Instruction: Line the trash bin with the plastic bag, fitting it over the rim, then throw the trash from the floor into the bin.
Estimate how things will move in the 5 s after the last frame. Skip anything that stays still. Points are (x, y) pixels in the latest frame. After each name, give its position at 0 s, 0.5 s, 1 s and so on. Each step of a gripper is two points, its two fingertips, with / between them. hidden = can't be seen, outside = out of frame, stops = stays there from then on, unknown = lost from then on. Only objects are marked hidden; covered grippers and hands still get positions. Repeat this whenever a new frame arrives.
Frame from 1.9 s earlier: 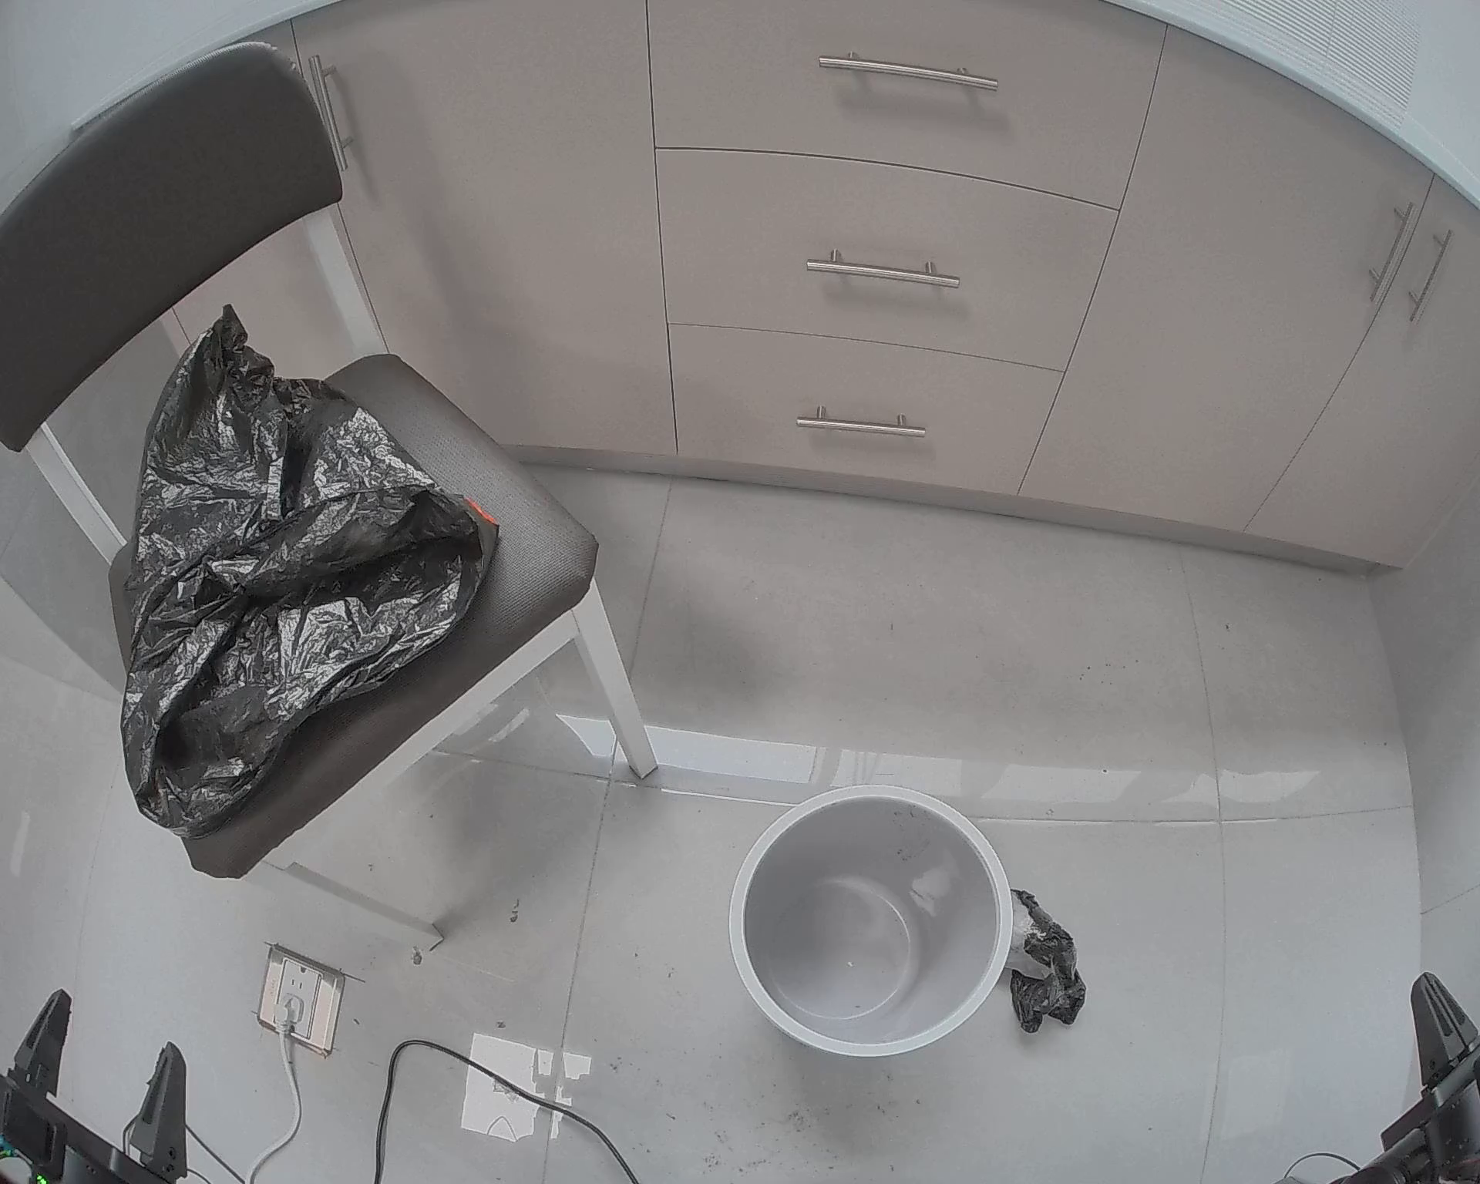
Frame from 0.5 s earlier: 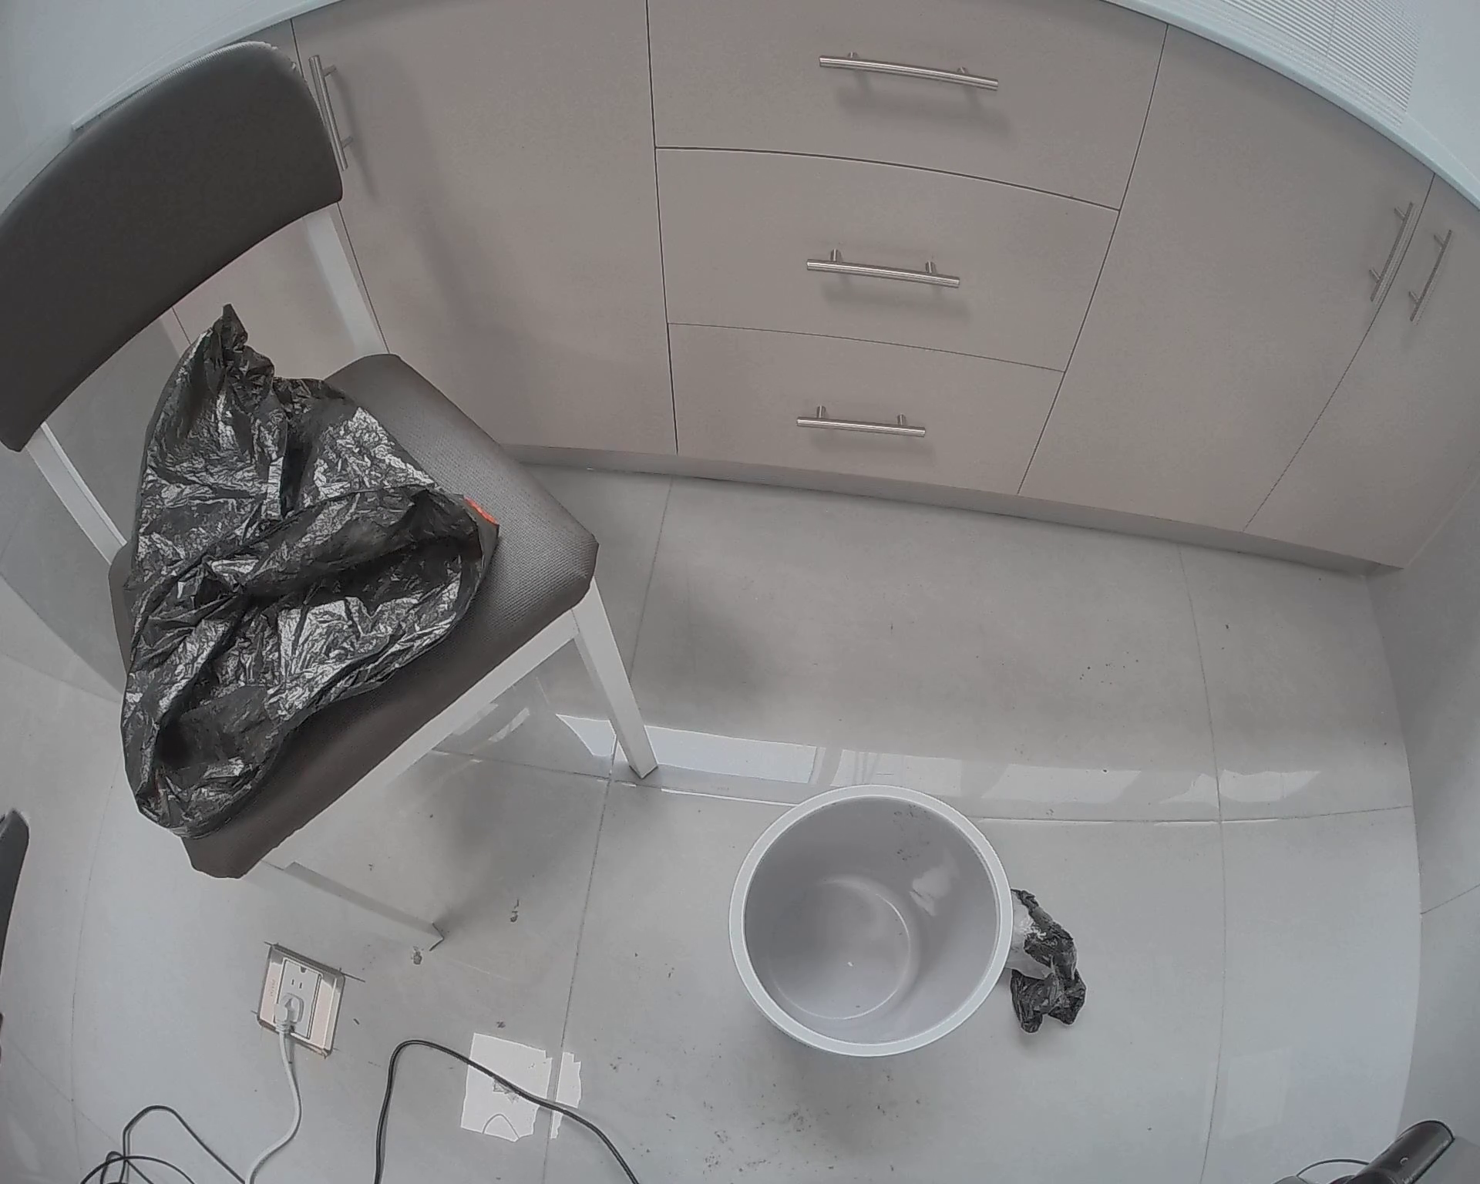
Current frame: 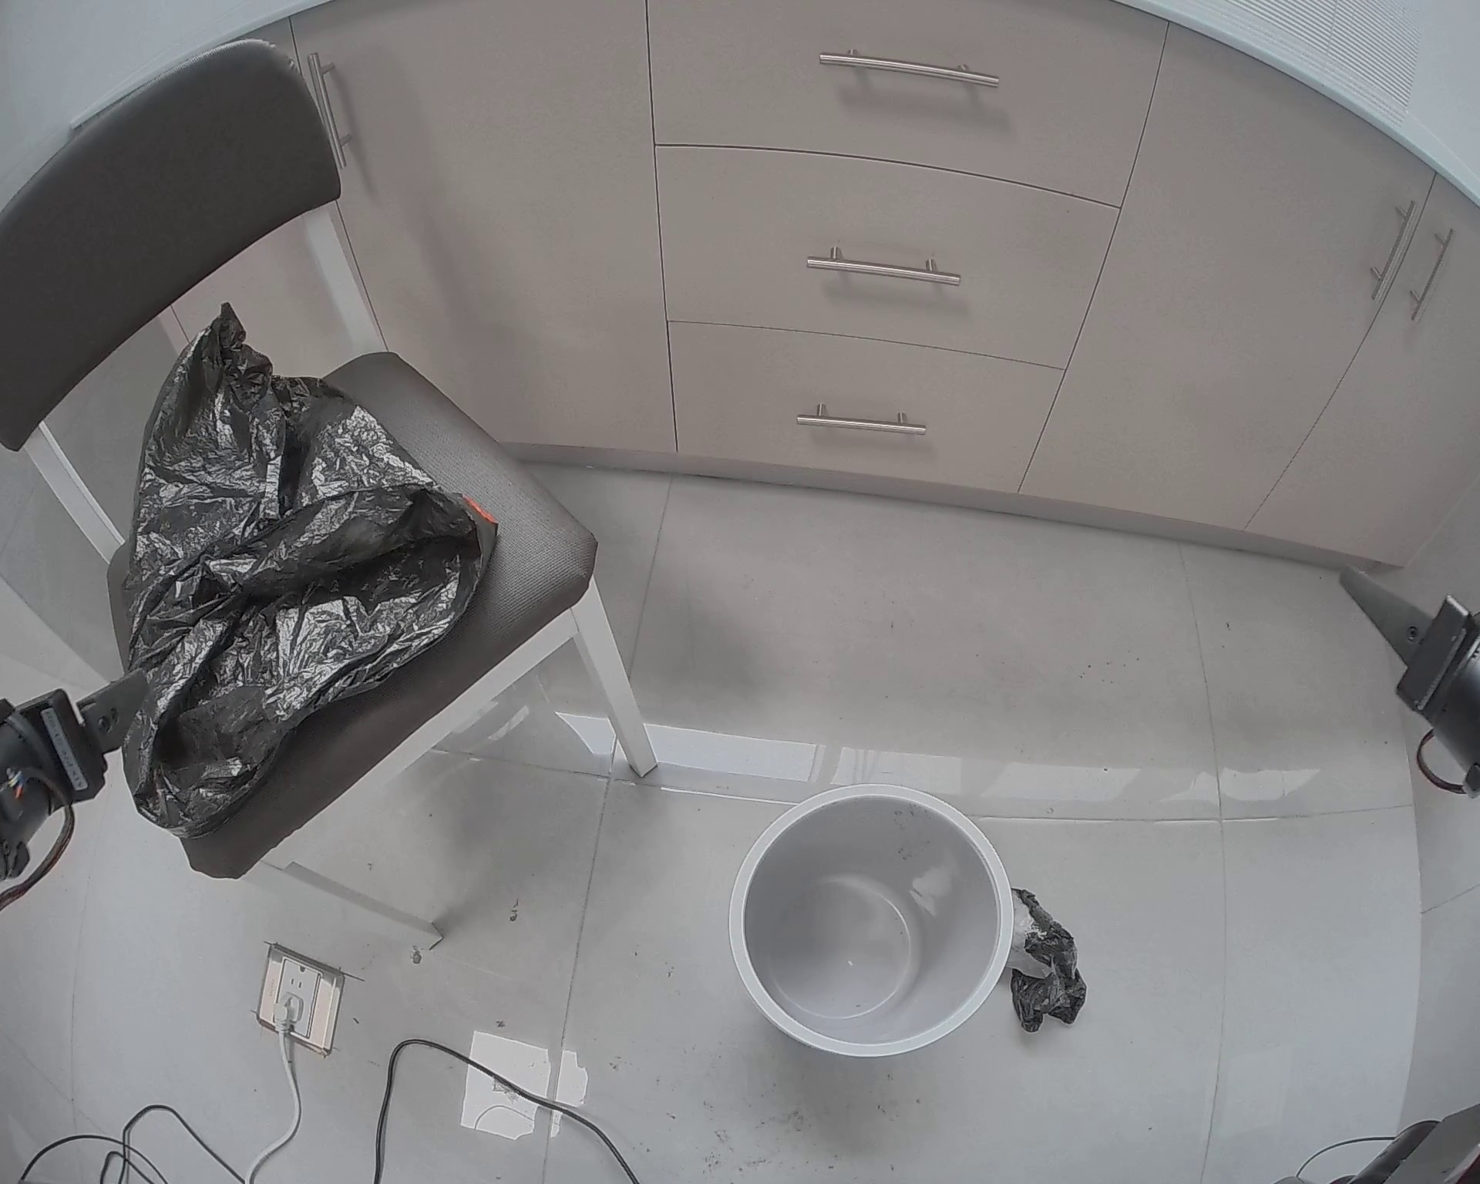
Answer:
black plastic bag: (282, 567) (282, 567) (282, 567) (282, 567) (284, 565) (288, 561) (291, 557) (297, 555) (303, 553) (325, 557) (365, 579)
robot's left gripper: (48, 714)/(139, 680) (116, 817)/(183, 766) (143, 775)/(177, 687) (150, 743)/(178, 656) (158, 741)/(186, 654) (164, 753)/(191, 671) (166, 759)/(191, 683) (185, 737)/(186, 734) (181, 726)/(182, 723) (155, 648)/(155, 644) (222, 634)/(223, 630)
robot's right gripper: (1348, 568)/(1350, 570) (1254, 637)/(1257, 639) (1243, 650)/(1246, 651) (1243, 649)/(1246, 651) (1242, 651)/(1245, 652) (1241, 650)/(1243, 652) (1234, 653)/(1237, 654) (1228, 657)/(1231, 659) (1228, 656)/(1231, 657) (1230, 656)/(1232, 657) (1188, 702)/(1191, 702)

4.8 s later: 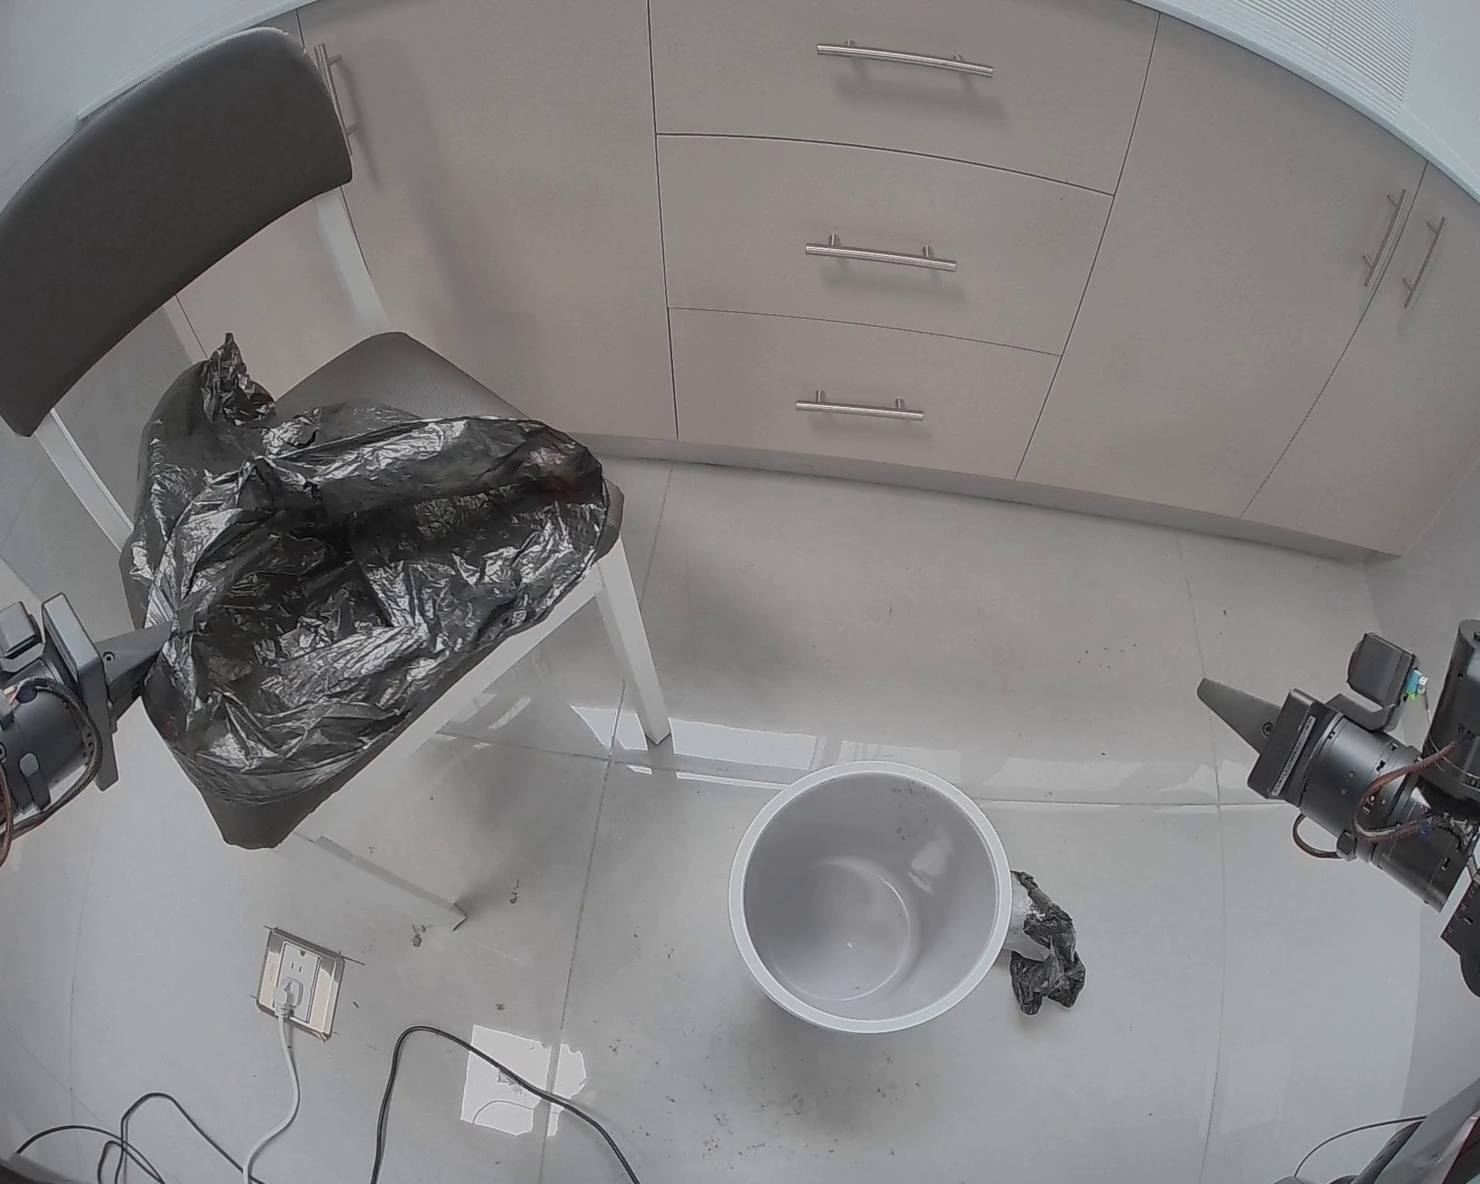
black plastic bag: (345, 562) (395, 605) (446, 648) (511, 700) (576, 752) (579, 745) (592, 753) (692, 798) (810, 848) (925, 890) (957, 897)
robot's left gripper: (187, 637)/(187, 633) (294, 645)/(294, 641) (332, 651)/(330, 646) (351, 646)/(347, 639) (458, 687)/(455, 680) (479, 712)/(476, 705) (481, 724)/(478, 717) (524, 787)/(522, 782) (662, 817)/(661, 812) (814, 906)/(815, 903) (894, 964)/(897, 961)
robot's right gripper: (1205, 682)/(1208, 683) (1173, 718)/(1176, 719) (1156, 747)/(1158, 747) (1054, 855)/(1071, 848) (858, 883)/(964, 827) (761, 900)/(883, 834) (832, 839)/(840, 835) (947, 817)/(953, 815) (1088, 856)/(1091, 856) (1116, 897)/(1119, 897) (1117, 881)/(1119, 880)

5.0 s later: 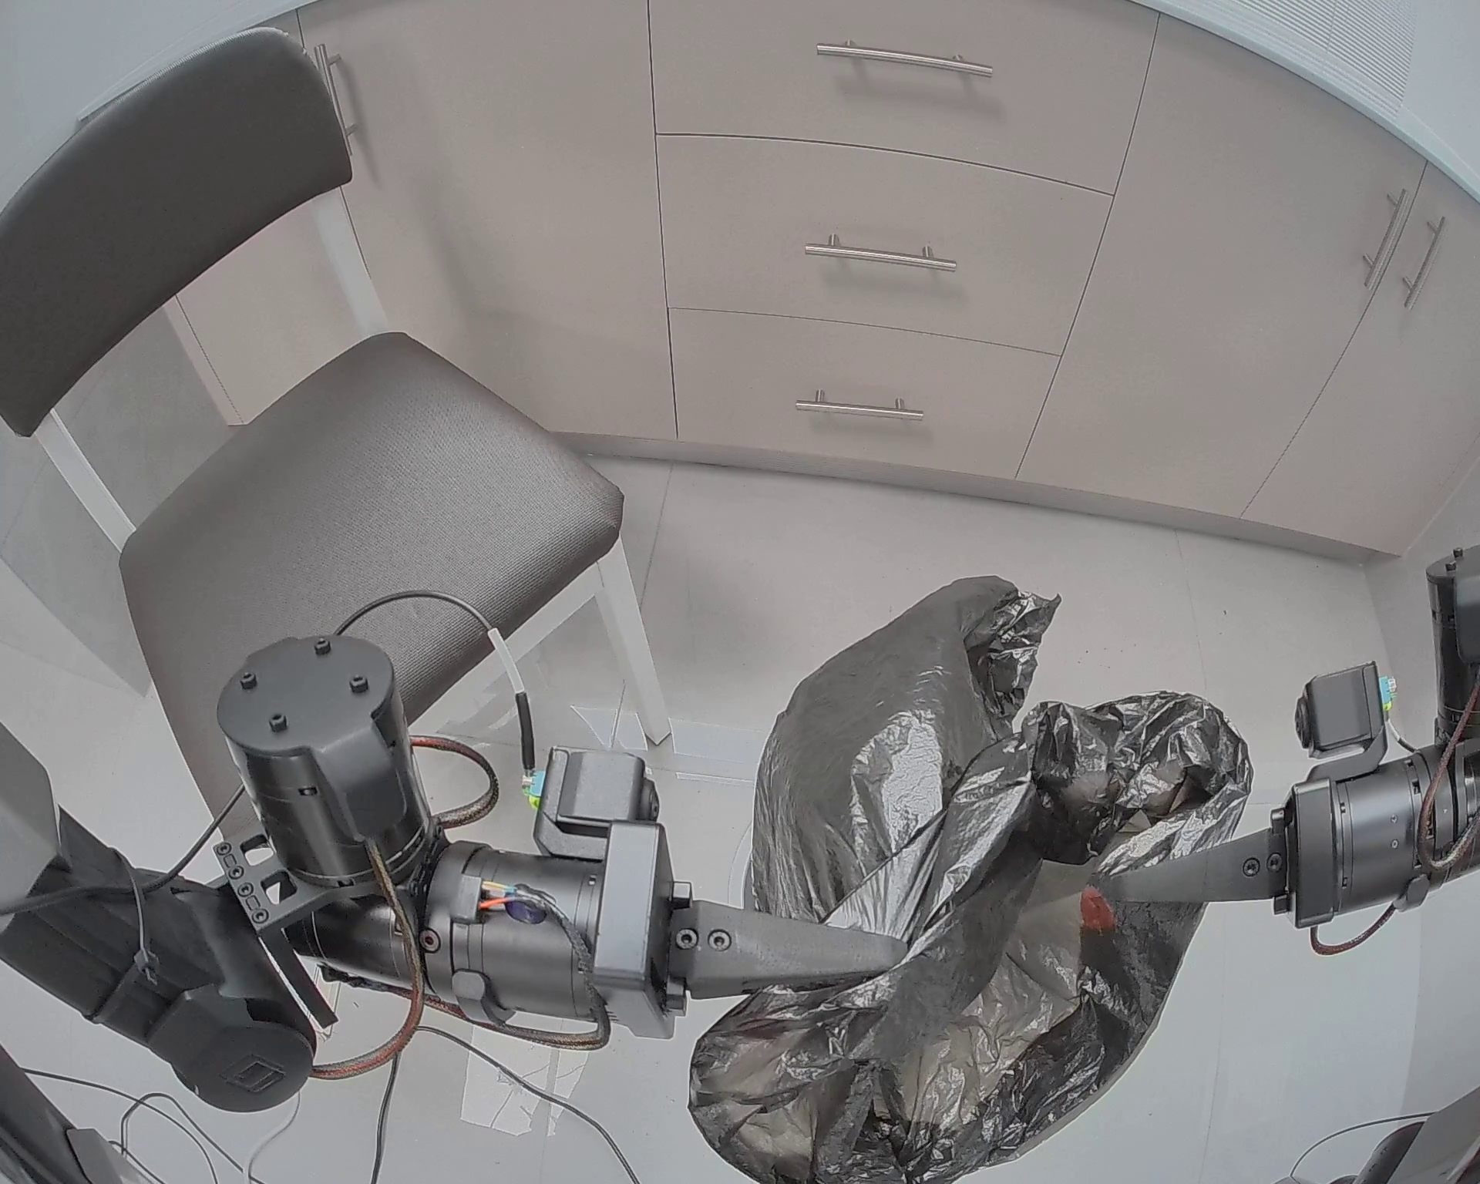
black plastic bag: (957, 897) (979, 888) (1004, 877) (1005, 895) (969, 933) (886, 950) (837, 960) (841, 959) (836, 957) stops
robot's left gripper: (894, 964)/(897, 961) (935, 975)/(937, 973) (988, 947)/(991, 945) (1003, 984)/(1006, 982) (927, 1018)/(930, 1016) (845, 1037)/(847, 1035) (819, 1062)/(821, 1060) (819, 1050)/(822, 1048) (807, 1047)/(809, 1045) (804, 1052)/(806, 1050) (799, 1065)/(801, 1064)
robot's right gripper: (1117, 881)/(1119, 880) (1160, 873)/(1162, 873) (1191, 828)/(1194, 829) (1197, 846)/(1200, 846) (1113, 932)/(1117, 932) (1021, 980)/(1025, 979) (991, 1036)/(995, 1035) (983, 984)/(987, 984) (948, 763)/(1022, 802) (870, 705)/(969, 746) (872, 733)/(935, 760)

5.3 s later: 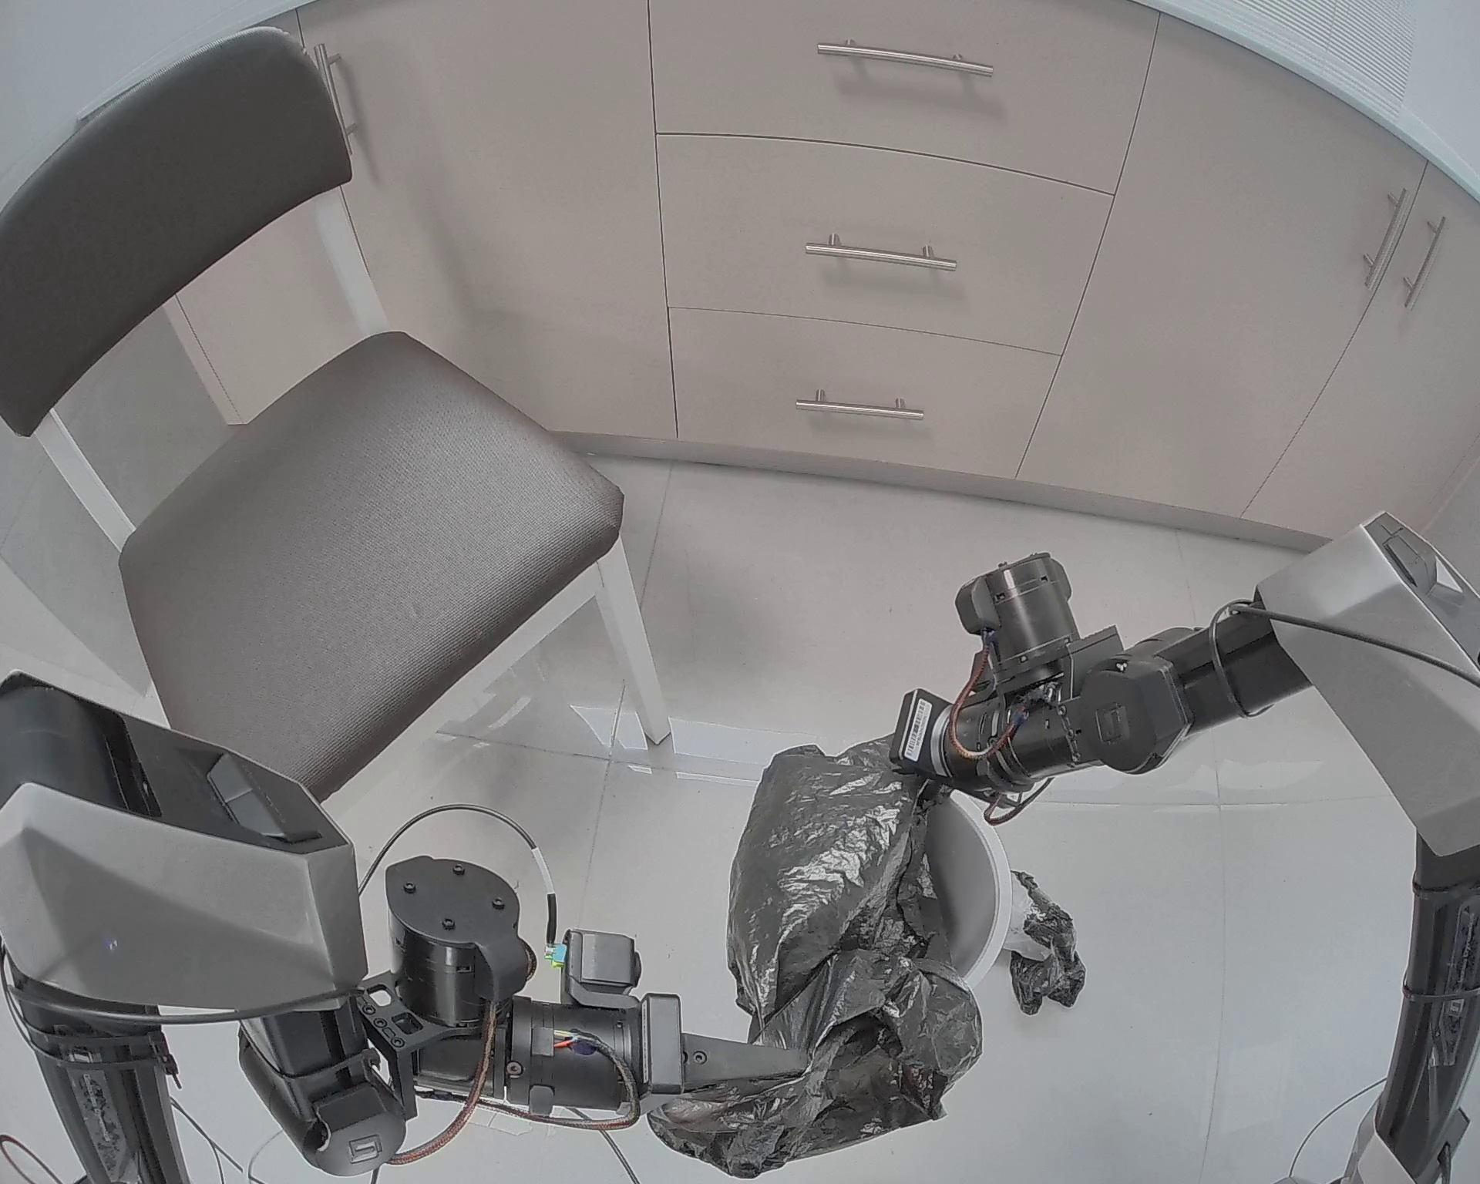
black plastic bag: (828, 969) (828, 981) (828, 992) (829, 1001) (833, 1000) (835, 999) (835, 999) (835, 994) (846, 992) (860, 985) (873, 968)
robot's left gripper: (798, 1067)/(801, 1066) (798, 1068)/(800, 1066) (798, 1067)/(800, 1066) (798, 1067)/(800, 1066) (797, 1068)/(800, 1066) (798, 1067)/(801, 1066) (799, 1067)/(801, 1065) (798, 1066)/(801, 1065) (799, 1066)/(801, 1065) (801, 1028)/(803, 1027) (820, 982)/(822, 981)
robot's right gripper: (898, 763)/(902, 765) (887, 862)/(891, 863) (884, 896)/(920, 900) (857, 870)/(959, 890) (932, 881)/(1042, 904) (918, 1049)/(1045, 1006) (887, 1043)/(1013, 992) (887, 993)/(1010, 950) (961, 924)/(1082, 890) (966, 877)/(1084, 852) (952, 843)/(1068, 828)

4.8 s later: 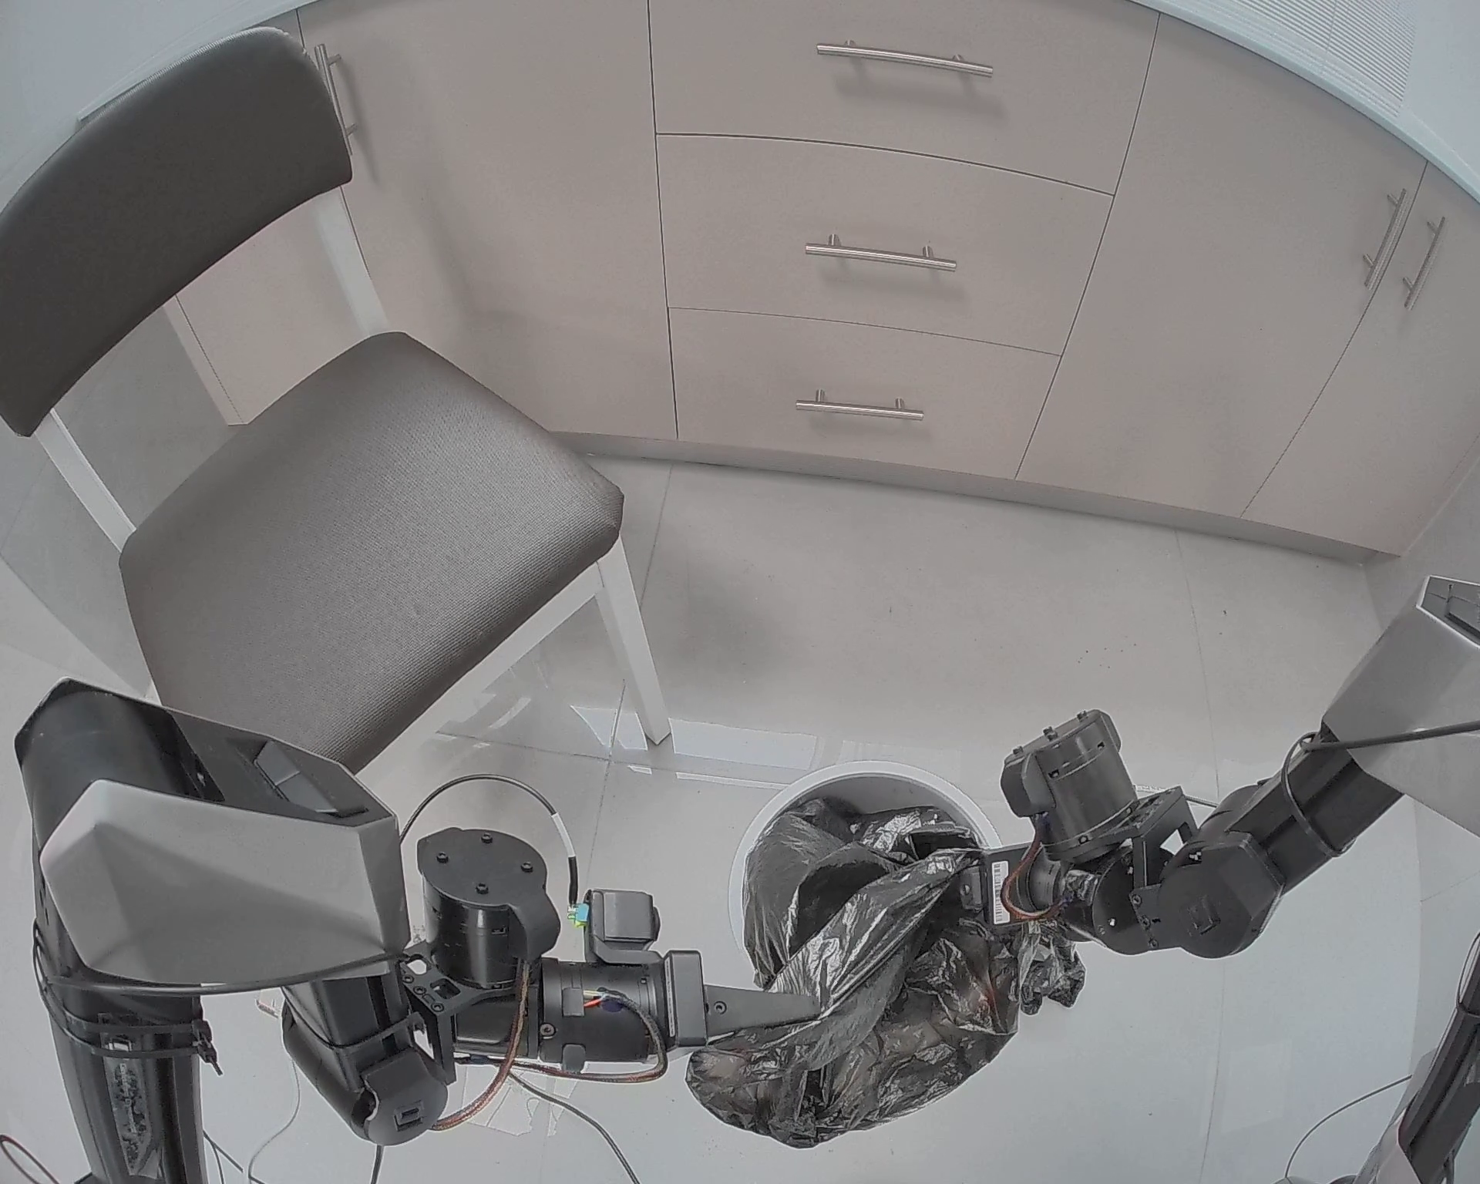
black plastic bag: (867, 980) (881, 948) (893, 916) (883, 923) stops
robot's left gripper: (811, 1011)/(813, 1010) (836, 930)/(838, 928) (847, 900)/(848, 898) (825, 900)/(827, 899) (799, 903)/(833, 874) (767, 891)/(824, 865) (648, 800)/(756, 804) (732, 818)/(852, 853) (769, 873)/(885, 922) (753, 889)/(860, 944) (690, 818)/(802, 861)
robot's right gripper: (968, 866)/(1084, 846) (955, 817)/(1066, 810) (961, 765)/(1066, 771) (950, 782)/(1052, 790) (946, 786)/(1048, 794) (947, 779)/(1049, 788) (949, 773)/(1051, 783) (946, 766)/(1048, 777) (946, 752)/(1048, 765) stops

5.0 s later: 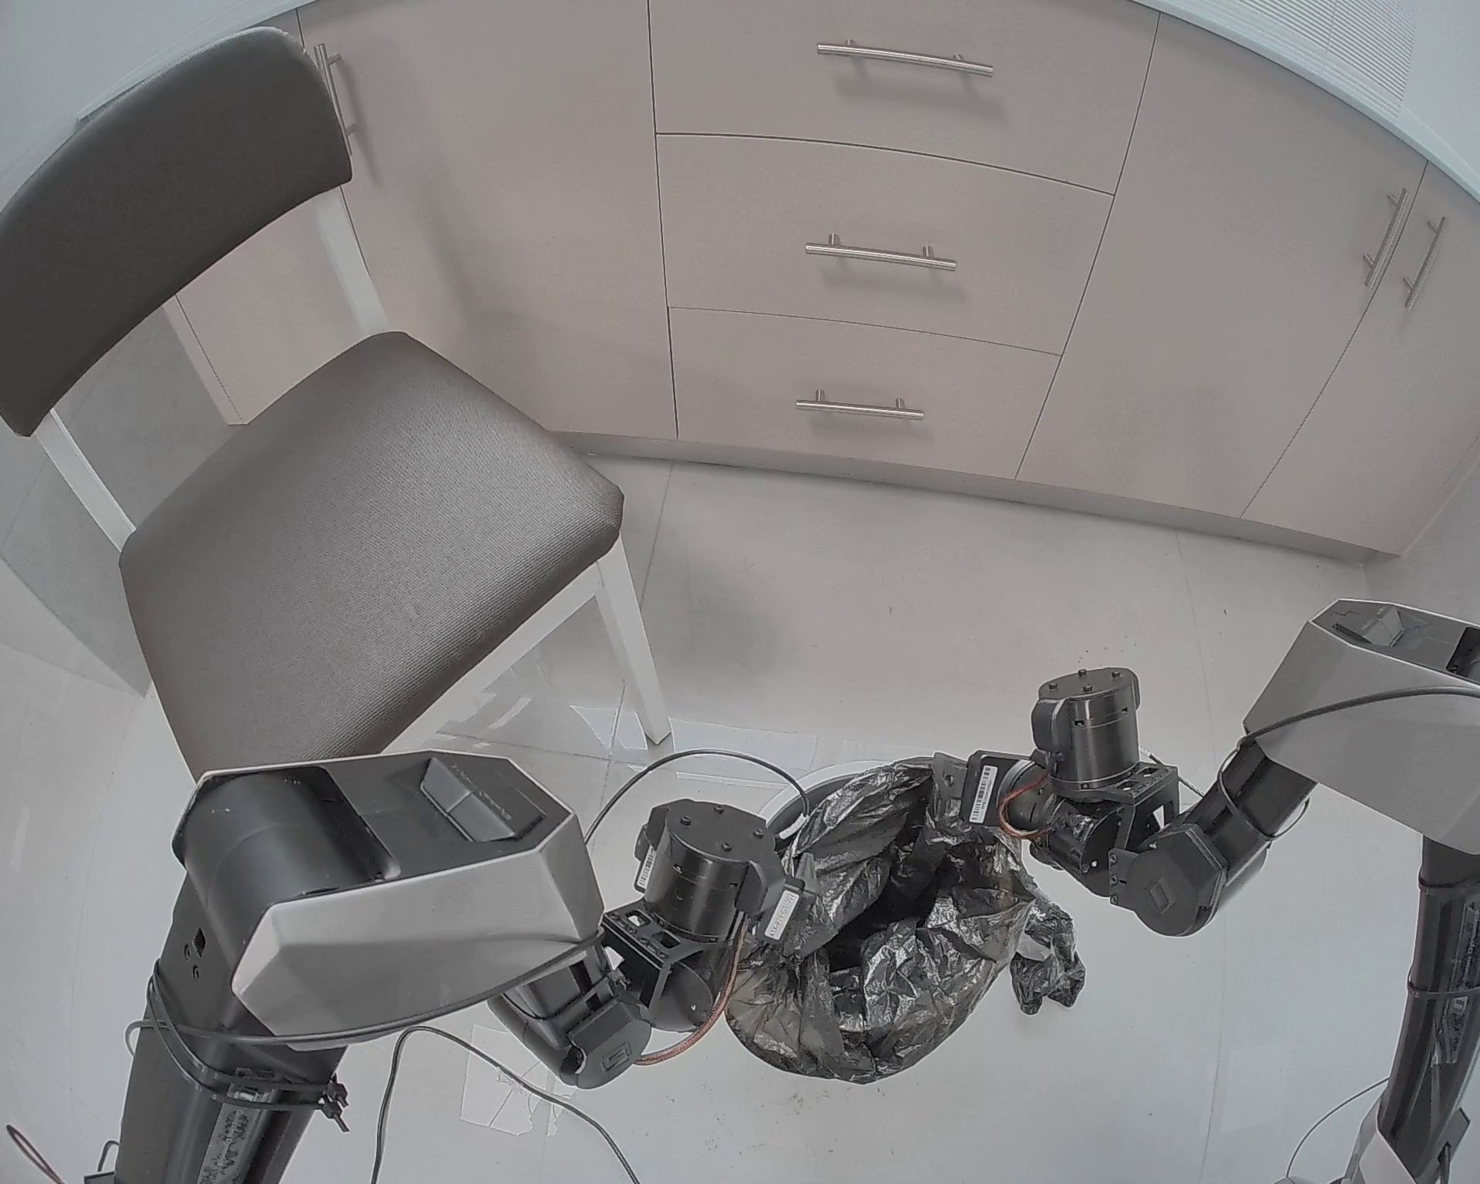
robot's left gripper: (690, 818)/(802, 861) (670, 793)/(785, 828) (674, 813)/(788, 851) (683, 844)/(794, 888) (685, 830)/(794, 876) (645, 782)/(754, 826) (667, 808)/(780, 848) (678, 852)/(792, 890) (734, 872)/(745, 876) (737, 848)/(742, 850) (704, 810)/(709, 811)
robot's right gripper: (943, 754)/(1045, 766) (908, 803)/(1011, 799) (914, 834)/(1019, 818) (922, 830)/(1025, 816) (919, 828)/(1021, 816) (916, 823)/(1018, 812) (917, 822)/(1019, 811) (916, 822)/(1019, 811) (916, 822)/(1019, 811) (921, 809)/(1023, 803) (936, 769)/(1034, 779)

